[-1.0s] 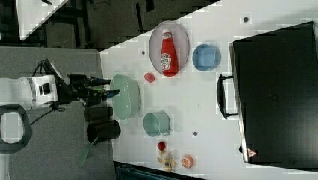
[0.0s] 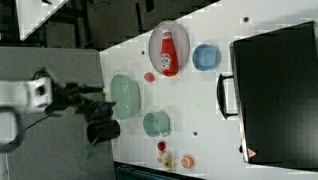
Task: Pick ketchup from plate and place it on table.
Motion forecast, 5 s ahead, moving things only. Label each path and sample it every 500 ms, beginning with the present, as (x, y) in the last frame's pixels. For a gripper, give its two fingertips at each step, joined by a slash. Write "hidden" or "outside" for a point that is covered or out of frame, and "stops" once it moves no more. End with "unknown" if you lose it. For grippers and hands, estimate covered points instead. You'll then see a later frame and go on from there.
red ketchup bottle: (169, 56) (169, 56) (169, 56) (169, 55) (163, 55) (155, 55) (148, 55) (158, 68) (170, 82) (181, 96) (187, 99)
robot gripper: (116, 103)/(103, 90) (144, 88)/(135, 80) (170, 72)/(165, 70) (175, 62)/(170, 61) (170, 60)/(165, 59) (163, 61)/(159, 60) (156, 62)/(152, 61) (166, 76)/(161, 75) (177, 92)/(172, 90) (188, 108)/(183, 106) (180, 110)/(171, 104)

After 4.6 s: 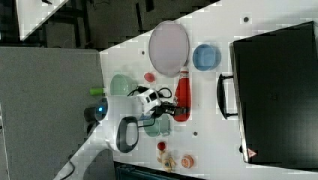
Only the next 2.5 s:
red ketchup bottle: (183, 97) (188, 99) (192, 101) stops
robot gripper: (189, 110)/(184, 108) (178, 110)/(169, 104) (167, 110)/(154, 100) (149, 112)/(135, 99) (125, 117)/(114, 100) (109, 119)/(100, 100)

